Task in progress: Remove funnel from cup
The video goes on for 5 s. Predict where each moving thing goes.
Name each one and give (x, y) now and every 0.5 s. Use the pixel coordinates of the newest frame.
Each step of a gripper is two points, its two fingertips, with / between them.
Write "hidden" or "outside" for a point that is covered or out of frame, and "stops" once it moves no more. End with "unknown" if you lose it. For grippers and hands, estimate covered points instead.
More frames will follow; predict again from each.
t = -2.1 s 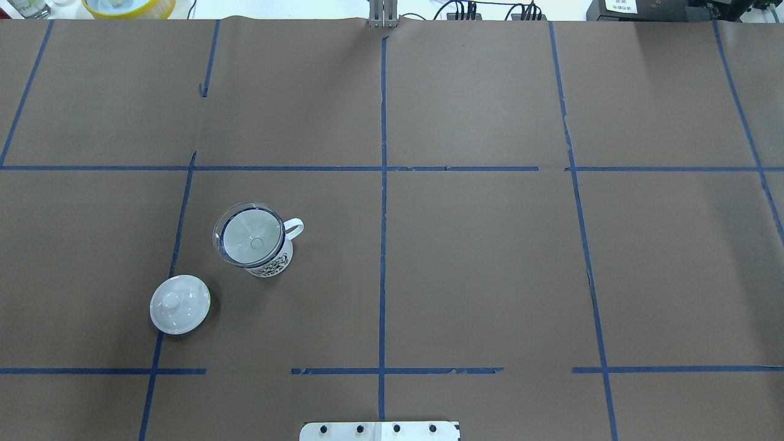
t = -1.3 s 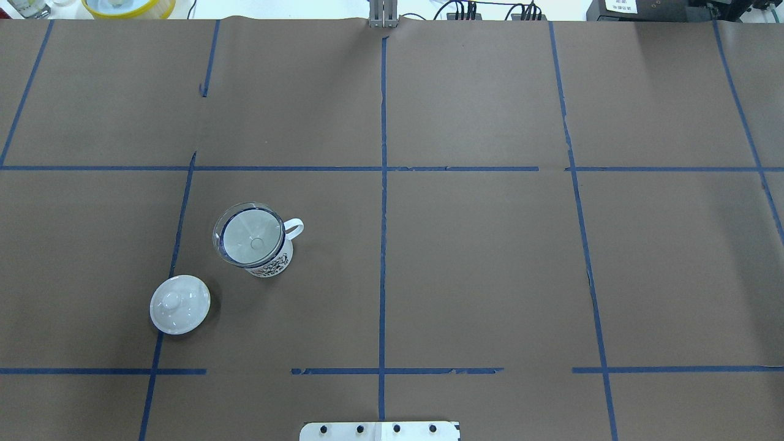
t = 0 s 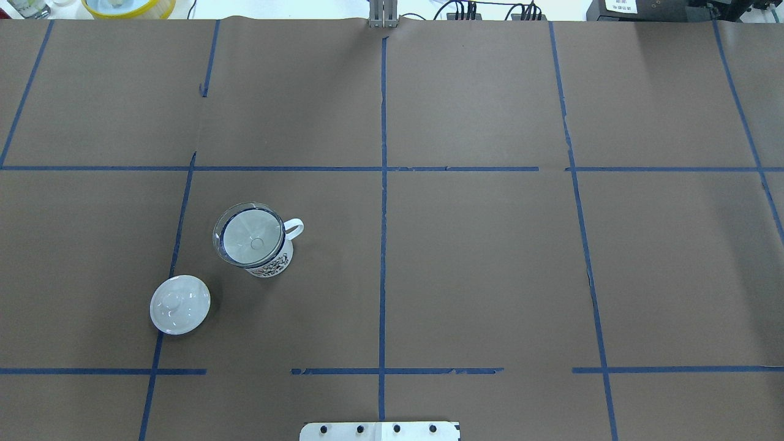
clear glass funnel: (249, 235) (249, 235) (249, 235) (249, 235) (249, 235) (249, 235) (250, 233) (236, 222) (236, 178) (246, 117) (246, 81)
robot's left gripper: outside (50, 124)/(100, 122) (181, 169)/(232, 160) (233, 209)/(283, 200) (250, 223)/(293, 216) (266, 226)/(294, 222) (281, 226)/(283, 225) (273, 222)/(275, 221) (263, 153)/(264, 152) (268, 68)/(269, 67) (248, 53)/(249, 52)

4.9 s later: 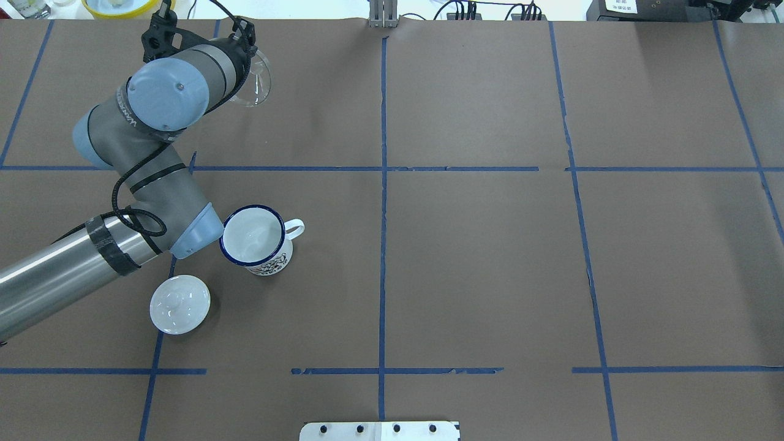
clear glass funnel: (246, 78) (245, 92) (246, 98) stops
robot's left gripper: (251, 52)/(251, 50) (251, 72)/(251, 71) (250, 80)/(253, 72) (243, 86)/(262, 49) (204, 110)/(239, 82) (117, 152)/(171, 139) (106, 240)/(162, 233) (138, 275)/(187, 272) (143, 304)/(191, 302) (149, 311)/(193, 309) (153, 308)/(197, 306)

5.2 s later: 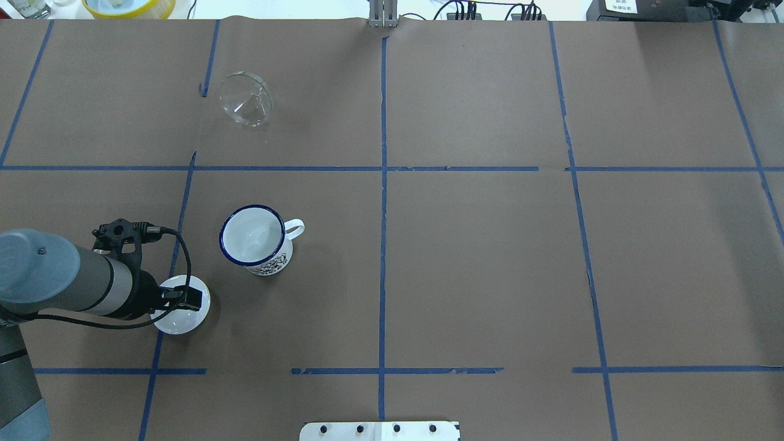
white lid with knob: (180, 304) (180, 304) (180, 304) (180, 304) (180, 304) (180, 304) (180, 304) (174, 298) (157, 282) (158, 245) (224, 217)
robot's left gripper: (155, 308)/(197, 306) (157, 306)/(193, 304) (153, 299)/(189, 297) (151, 298)/(188, 295) (155, 297)/(192, 294) (155, 297)/(190, 294) (158, 296)/(188, 294) (164, 295)/(181, 294) (139, 273)/(157, 271) (137, 231)/(158, 229) (210, 204)/(231, 201)

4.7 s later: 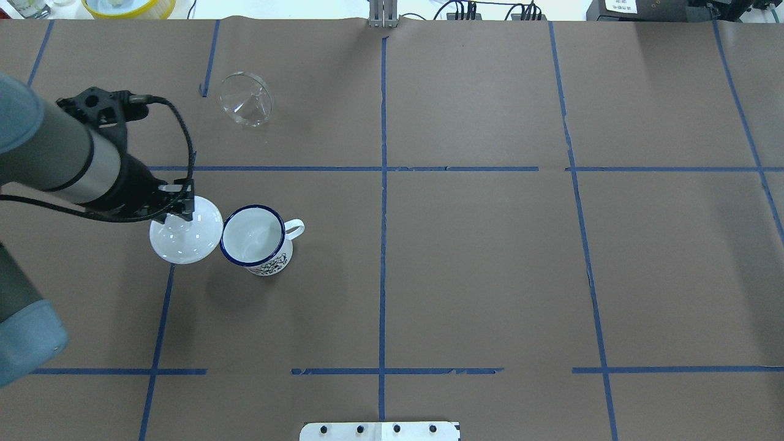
white lid with knob: (186, 229) (234, 214) (241, 215) (245, 224) (249, 233) stops
robot's left gripper: (165, 219)/(186, 216) (218, 201)/(238, 198) (228, 204)/(248, 201) (232, 214)/(251, 211) (234, 221)/(254, 218) (235, 224)/(254, 221) (235, 224)/(254, 221) (237, 223)/(256, 220) (228, 223)/(266, 217) (179, 194)/(232, 191) outside/(49, 141)

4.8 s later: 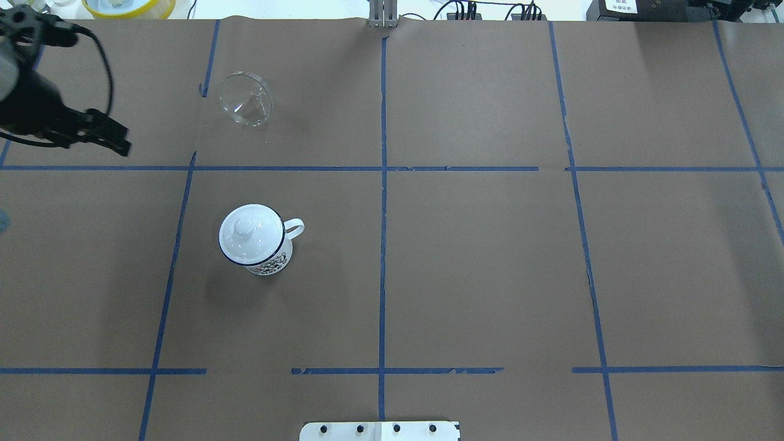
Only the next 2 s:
robot's left gripper: (83, 149)/(138, 156) outside outside outside outside

